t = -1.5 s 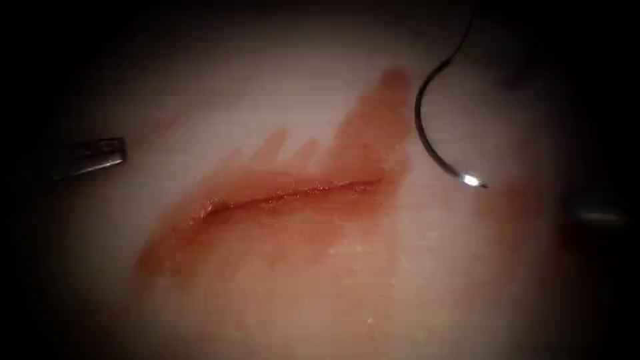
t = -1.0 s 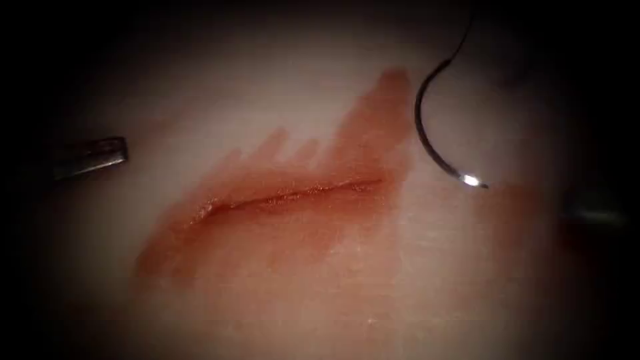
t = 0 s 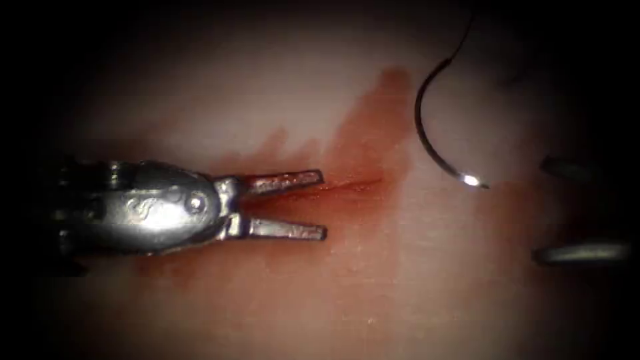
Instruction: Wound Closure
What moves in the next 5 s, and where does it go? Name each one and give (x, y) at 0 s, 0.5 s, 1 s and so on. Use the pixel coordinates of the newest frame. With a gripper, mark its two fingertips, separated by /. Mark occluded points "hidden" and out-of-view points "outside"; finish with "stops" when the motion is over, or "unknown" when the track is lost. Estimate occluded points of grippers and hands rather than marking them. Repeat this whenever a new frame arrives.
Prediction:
curved suture needle with thread: (428, 133) (426, 134) (424, 134) (409, 131) (348, 125) (302, 173) (269, 220) (271, 222) (278, 218) (316, 196) (335, 174)
left gripper: (322, 176)/(326, 233) (373, 178)/(374, 226) (424, 180)/(421, 219) (458, 177)/(452, 207) (419, 176)/(413, 198) (370, 238)/(361, 262) (333, 297)/(323, 323) (336, 302)/(324, 328) (336, 289)/(314, 335) (326, 214)/(252, 359) (300, 171)/(267, 315)
right gripper: (542, 165)/(533, 256) (545, 168)/(537, 259) (548, 171)/(541, 262) (550, 173)/(544, 265) (527, 164)/(522, 254) (424, 116)/(424, 198) (331, 73)/(333, 145) (277, 99)/(277, 158) (252, 128)/(253, 161) (297, 105)/(297, 123) (321, 88)/(321, 104)

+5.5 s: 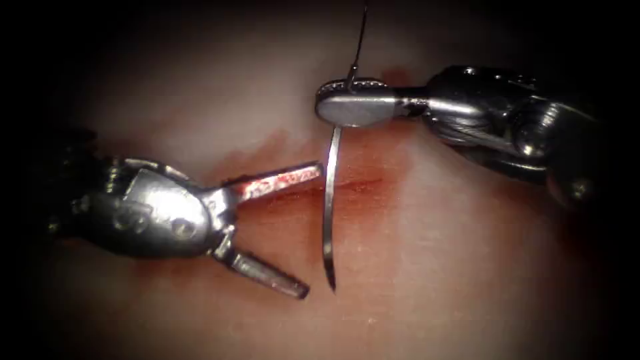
curved suture needle with thread: (331, 178) (329, 180) (328, 180) (327, 180) (317, 184) (318, 180) (323, 182) (328, 185) (326, 192) (323, 201) (309, 189)
left gripper: (322, 169)/(307, 293) (336, 187)/(321, 290) (341, 213)/(331, 281) (343, 240)/(339, 270) (334, 246)/(330, 272) (336, 244)/(332, 269) (338, 252)/(333, 277) (341, 260)/(335, 284) (290, 251)/(283, 309) (226, 236)/(217, 338) (196, 230)/(189, 335)
right gripper: (317, 93)/(317, 109) (314, 96)/(314, 111) (313, 93)/(311, 120) (314, 87)/(309, 130) (306, 100)/(294, 137) (311, 97)/(304, 133) (305, 108)/(304, 139) (299, 120)/(304, 145) (297, 123)/(302, 145) (295, 125)/(299, 145) (282, 109)/(284, 129)

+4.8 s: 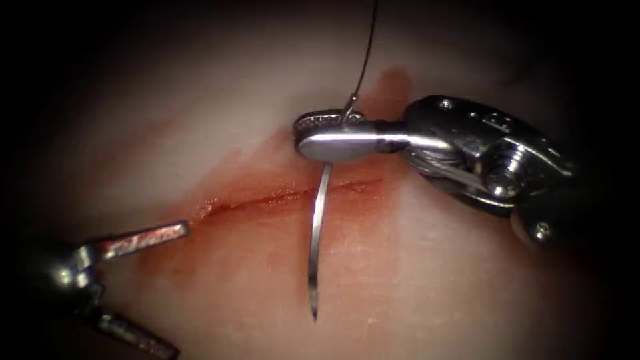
curved suture needle with thread: (321, 206) (291, 165) (269, 126) (256, 104) (243, 103) (237, 110) (238, 122) (242, 151) (234, 175) (230, 190) (238, 202)
left gripper: (188, 228)/(178, 355) (207, 234)/(206, 306) (235, 241)/(238, 276) (261, 248)/(263, 275) (263, 254)/(265, 276) (259, 260)/(260, 281) (253, 262)/(254, 282) (250, 263)/(251, 283) (248, 264)/(249, 284) stops
right gripper: (294, 126)/(298, 144) (263, 84)/(263, 106) (238, 48)/(236, 70) (217, 31)/(216, 51) (199, 34)/(199, 56) (192, 44)/(192, 68) (188, 60)/(190, 86) (196, 100)/(201, 123) (189, 141)/(196, 162) (186, 169)/(194, 189) (196, 192)/(205, 213)

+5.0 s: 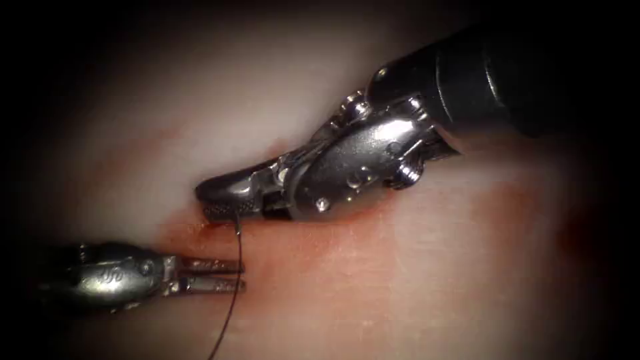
curved suture needle with thread: (238, 202) (234, 183) (230, 165) (234, 154) (237, 142) (239, 132) (239, 132) (238, 136) (237, 138) (238, 139) (236, 151)
left gripper: (244, 266)/(245, 286) (245, 265)/(246, 285) (246, 264)/(247, 284) (249, 265)/(250, 284) (251, 266)/(252, 285) (251, 267)/(252, 285) (252, 256)/(254, 275) (253, 242)/(255, 264) (257, 232)/(260, 255) stops
right gripper: (196, 192)/(205, 213) (189, 161)/(197, 182) (181, 130)/(188, 151) (190, 108)/(195, 132) (194, 88)/(196, 111) (201, 68)/(201, 89) (199, 66)/(198, 86) (194, 67)/(192, 86) (190, 69)/(188, 87) (192, 68)/(189, 87) (190, 86)/(187, 102)

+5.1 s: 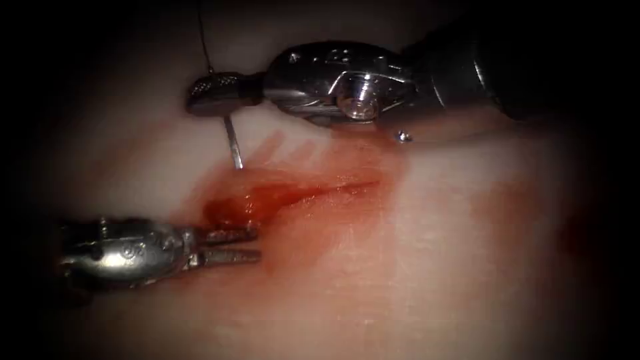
curved suture needle with thread: (235, 154) (236, 162) (248, 199) (251, 203) (252, 201) (253, 200) (253, 199) (252, 197) (251, 195) (250, 214) (254, 266)
left gripper: (257, 234)/(260, 256) (255, 235)/(259, 257) (255, 236)/(258, 258) (242, 240)/(245, 262) (252, 237)/(257, 272) (263, 235)/(268, 282) (271, 243)/(277, 297) (281, 237)/(285, 290) (288, 235)/(290, 277) (291, 260)/(293, 284) (299, 319)/(300, 333)
right gripper: (190, 90)/(187, 106) (192, 99)/(189, 116) (200, 146)/(199, 162) (237, 127)/(228, 173) (259, 116)/(251, 160) (281, 105)/(274, 148) (293, 99)/(287, 141) (288, 100)/(281, 142) (284, 101)/(277, 143) stops

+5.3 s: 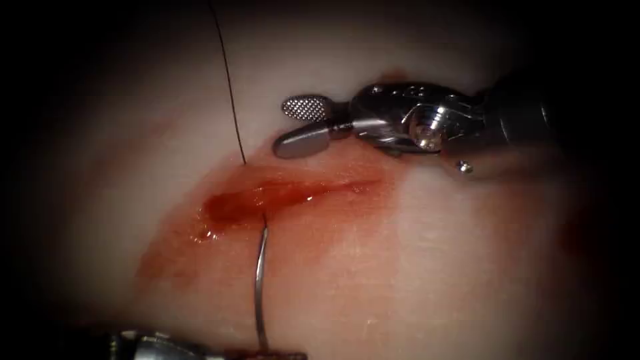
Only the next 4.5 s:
curved suture needle with thread: (260, 300) (248, 208) (243, 139) (262, 161) (282, 182) (285, 188) (288, 194) (293, 191) (300, 182) (306, 195)
left gripper: (305, 357)/(305, 359) (301, 269)/(303, 290) (300, 203)/(305, 238) (317, 226)/(320, 258) (333, 250)/(335, 278) (336, 257)/(337, 285) (338, 265)/(338, 291) (316, 257)/(316, 305) (277, 240)/(278, 322) (219, 208)/(225, 259)
right gripper: (281, 107)/(273, 149) (303, 99)/(296, 145) (320, 93)/(316, 140) (320, 100)/(320, 137) (320, 107)/(324, 134) (292, 127)/(296, 148) (264, 148)/(268, 162) (260, 144)/(264, 157) (272, 125)/(276, 141) (278, 132)/(281, 150)

